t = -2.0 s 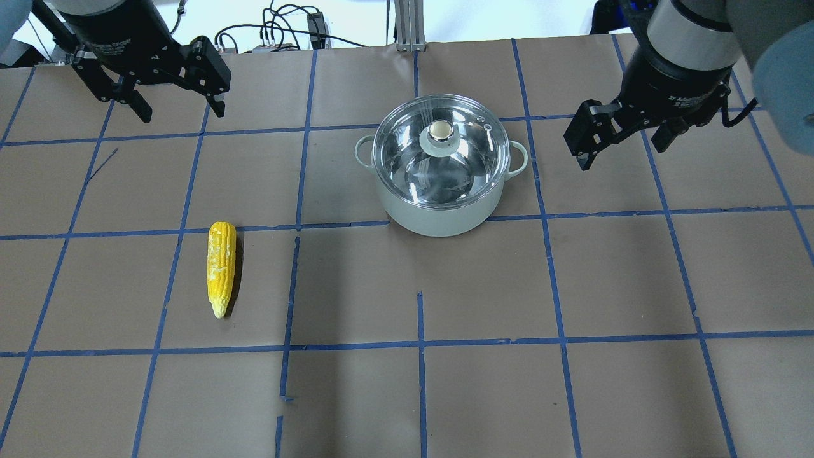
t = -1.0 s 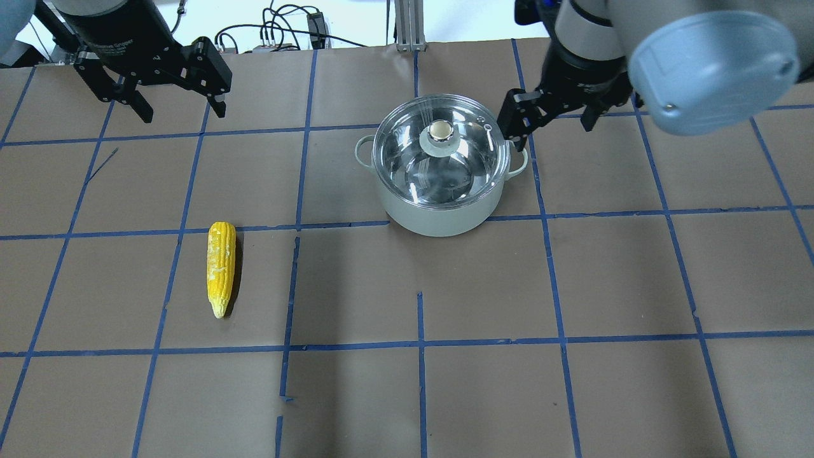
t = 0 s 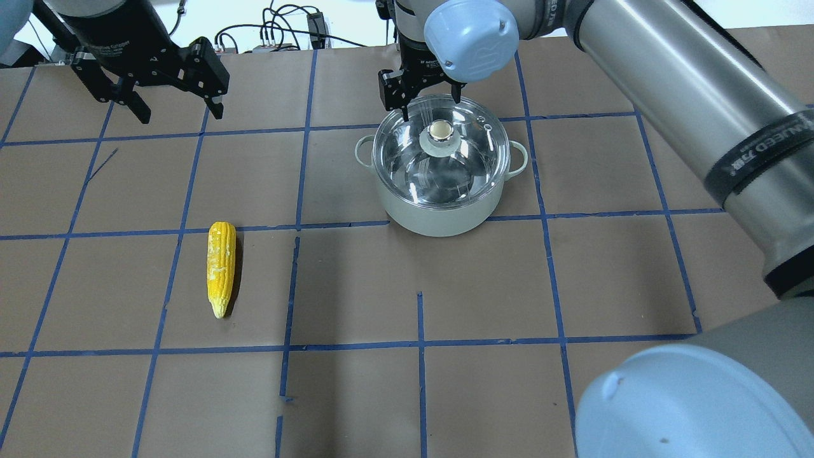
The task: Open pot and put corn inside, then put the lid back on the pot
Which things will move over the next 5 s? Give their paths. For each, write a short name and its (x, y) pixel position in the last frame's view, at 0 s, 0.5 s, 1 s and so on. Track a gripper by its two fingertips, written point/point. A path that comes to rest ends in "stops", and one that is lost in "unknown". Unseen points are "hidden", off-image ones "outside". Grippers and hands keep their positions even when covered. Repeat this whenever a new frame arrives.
glass pot lid: (441, 149) (441, 149) (441, 149) (441, 149) (442, 149) (443, 149) (493, 109) (555, 61) (622, 29) (638, 32) (637, 36)
robot's left gripper: (151, 119)/(218, 114) (153, 130)/(220, 125) (154, 136)/(220, 132) (154, 138)/(220, 133) (155, 136)/(220, 131) (153, 133)/(218, 129) (142, 140)/(207, 137) (141, 178)/(200, 174) (171, 228)/(220, 224) (194, 244)/(239, 240) (207, 249)/(238, 246)
robot's right gripper: (407, 119)/(454, 103) (409, 125)/(454, 110) (415, 123)/(463, 118) (420, 140)/(466, 137) (422, 142)/(463, 139) (429, 143)/(455, 141) (427, 113)/(455, 111) (502, 41)/(536, 35) (612, 11)/(649, 5) (626, 13)/(662, 9) (628, 19)/(664, 16)

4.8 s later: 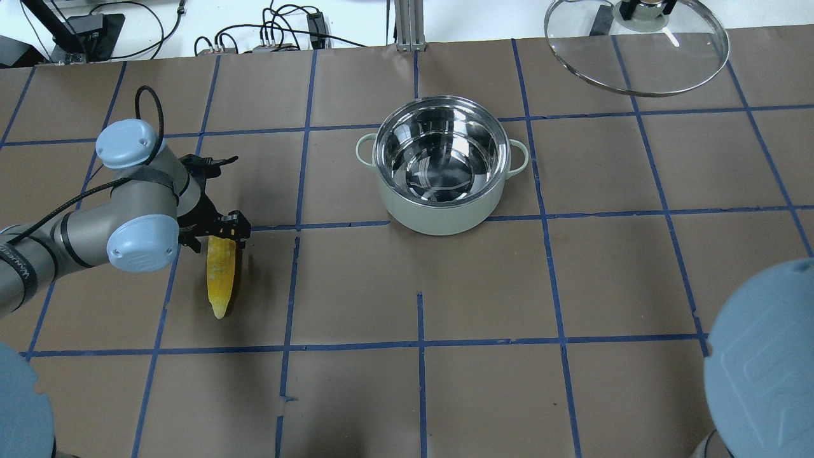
glass pot lid: (637, 36) (637, 36) (637, 36) (635, 38) (633, 41) (633, 42) (633, 44) (605, 53) (576, 63) (542, 74) (486, 112)
yellow corn cob: (221, 268) (230, 247) (238, 226) (296, 159) (363, 123) (402, 129) (424, 148) (426, 153) (428, 157) stops
robot's left gripper: (199, 247)/(241, 243) (212, 246)/(233, 244) (233, 203)/(248, 200) (291, 131)/(307, 129) (356, 98)/(372, 96) (397, 103)/(410, 102) (418, 125)/(431, 125) (409, 130)/(444, 130) (395, 117)/(443, 117) (303, 93)/(357, 92) (204, 115)/(264, 112)
robot's right gripper: (626, 18)/(661, 14) (628, 18)/(663, 15) (626, 19)/(661, 16) (624, 22)/(658, 19) (623, 23)/(657, 20) (623, 25)/(656, 21) (623, 27)/(656, 24) (622, 29)/(656, 25) (616, 31)/(649, 27) (531, 59)/(561, 55) (469, 99)/(497, 94)

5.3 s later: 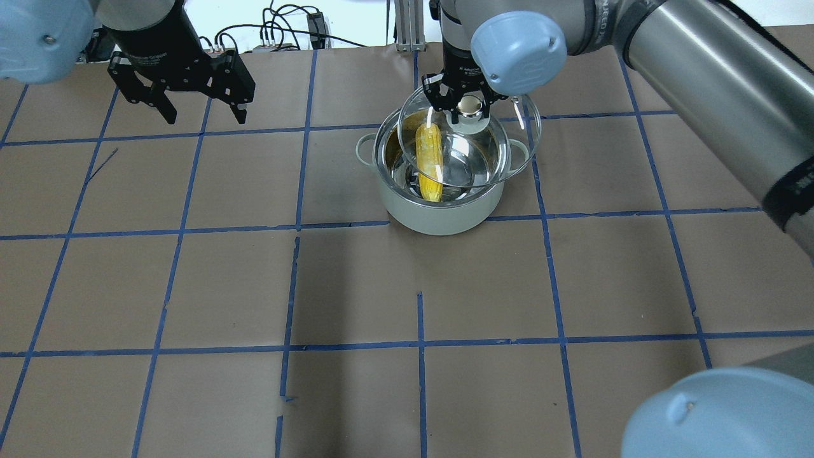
glass pot lid: (469, 132) (456, 142) (450, 146) (445, 149) stops
robot's left gripper: (177, 119)/(241, 118) (173, 120)/(239, 120) (171, 122)/(238, 123) (170, 122)/(237, 123) (170, 126)/(237, 127) (169, 127)/(236, 127) stops
robot's right gripper: (455, 120)/(483, 116) (444, 130)/(472, 126) (435, 139)/(463, 135) (433, 142)/(460, 138) (432, 142)/(458, 138) (429, 139)/(455, 136) (427, 140)/(456, 136) (416, 135)/(466, 129) (443, 103)/(495, 94) (523, 70)/(581, 63) (556, 111)/(623, 104)

